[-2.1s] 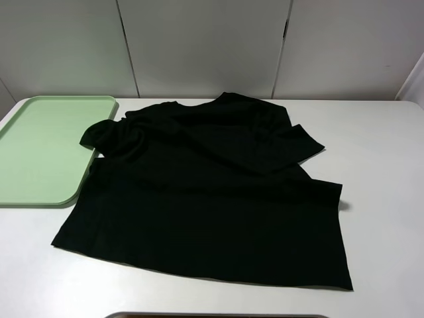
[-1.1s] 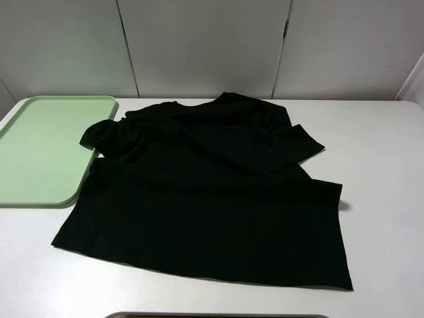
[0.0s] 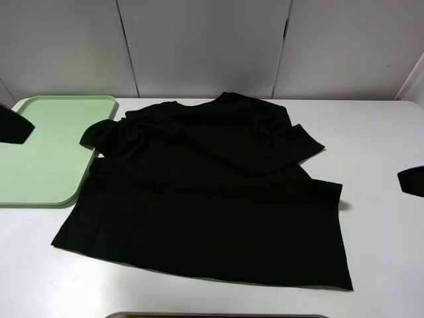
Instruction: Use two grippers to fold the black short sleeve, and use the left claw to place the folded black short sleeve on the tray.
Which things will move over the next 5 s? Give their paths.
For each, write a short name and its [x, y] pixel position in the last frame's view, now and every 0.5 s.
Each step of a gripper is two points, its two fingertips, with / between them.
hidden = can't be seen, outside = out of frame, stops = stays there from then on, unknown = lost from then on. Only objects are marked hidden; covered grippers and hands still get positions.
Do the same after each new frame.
left gripper: [28, 137]/[32, 131] [55, 146]/[59, 140] [66, 150]/[70, 145] [75, 159]/[80, 154] [82, 158]/[87, 154] [87, 147]/[91, 142] [88, 145]/[92, 140] [89, 142]/[93, 137] [91, 136]/[95, 132] [91, 136]/[95, 131] [90, 145]/[97, 139]
right gripper: [401, 187]/[399, 178] [376, 194]/[372, 186] [361, 196]/[357, 188] [355, 191]/[351, 185] [347, 191]/[343, 184] [336, 195]/[332, 187] [336, 197]/[332, 187] [334, 205]/[328, 190] [333, 207]/[325, 191] [334, 207]/[329, 198] [335, 206]/[332, 201]

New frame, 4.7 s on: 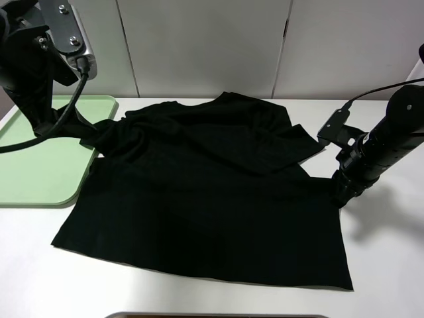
black short-sleeve shirt: [205, 193] [205, 193] [205, 193] [205, 193] [205, 193] [205, 193] [205, 193] [205, 193] [205, 193] [205, 191] [205, 184]
left gripper: [91, 136]/[95, 131] [90, 150]/[98, 143] [88, 164]/[101, 155] [88, 171]/[104, 162] [90, 170]/[108, 162] [92, 175]/[110, 165] [93, 181]/[111, 169] [91, 188]/[106, 178] [94, 188]/[100, 184] [96, 181]/[100, 178] [96, 166]/[100, 163]
right gripper: [335, 206]/[331, 201] [336, 207]/[333, 202] [337, 207]/[334, 203] [337, 207]/[334, 203] [335, 207]/[332, 203] [335, 206]/[332, 202] [335, 206]/[332, 202] [335, 206]/[332, 202] [335, 206]/[332, 202] [330, 199]/[327, 195] [328, 185]/[325, 181]

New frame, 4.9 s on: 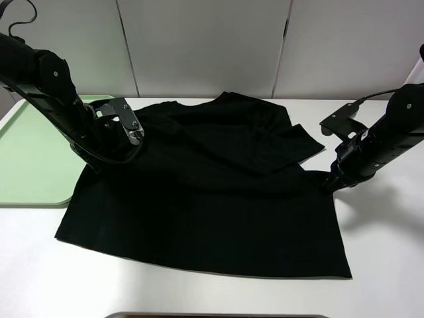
black short-sleeve shirt: [205, 188] [205, 170] [204, 152] [202, 117] [209, 93] [219, 120] [224, 148] [224, 158] [229, 168] [241, 181] [250, 193]
left gripper: [97, 174]/[101, 172] [91, 141]/[95, 138] [85, 109]/[89, 104] outside outside outside [51, 50]/[56, 45] [86, 92]/[91, 89] [90, 116]/[95, 113] [95, 153]/[100, 150] [96, 189]/[102, 184]
right gripper: [325, 193]/[322, 189] [336, 159]/[334, 155] [347, 126]/[345, 121] outside outside outside outside [338, 79]/[336, 74] [339, 104]/[336, 100] [356, 127]/[353, 123] [363, 151]/[359, 148]

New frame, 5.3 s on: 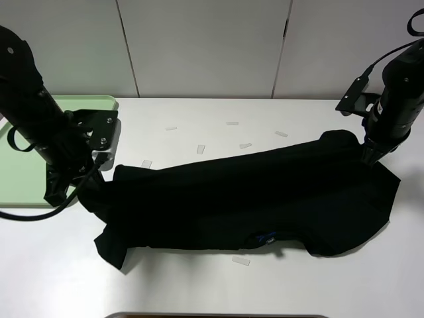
black short-sleeve shirt: [254, 200] [258, 201] [262, 201] [265, 202] stops
left gripper: [97, 209]/[103, 203] [90, 215]/[97, 200] [83, 221]/[90, 196] [83, 208]/[90, 179] [108, 121]/[115, 109] outside outside outside outside outside outside
right gripper: [367, 165]/[363, 162] [373, 177]/[365, 170] [379, 189]/[366, 179] [383, 186]/[366, 174] [375, 121]/[358, 116] [398, 46]/[387, 43] outside outside outside outside [379, 75]/[380, 69]

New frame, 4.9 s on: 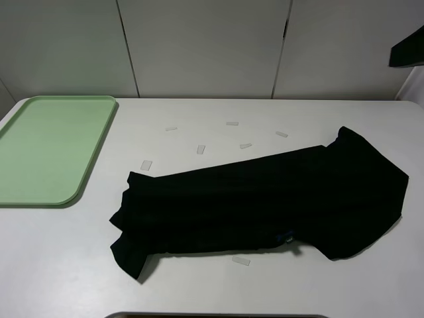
right gripper: [390, 64]/[392, 57] [343, 111]/[341, 106] [303, 147]/[299, 142] [262, 155]/[258, 151] [234, 170]/[230, 166] [215, 182]/[210, 178] [209, 203]/[201, 199] [218, 217]/[195, 215] [232, 214]/[191, 210] [225, 219]/[186, 215] [217, 224]/[180, 220]

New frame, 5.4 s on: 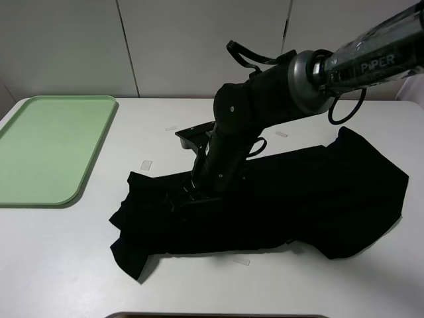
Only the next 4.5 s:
right gripper: [211, 229]/[176, 224] [220, 215]/[183, 211] [230, 201]/[190, 198] [252, 185]/[210, 183] [321, 159]/[277, 158] [384, 133]/[338, 133] [384, 140]/[343, 141] [391, 153]/[355, 149] [392, 161]/[361, 152] [384, 163]/[356, 153]

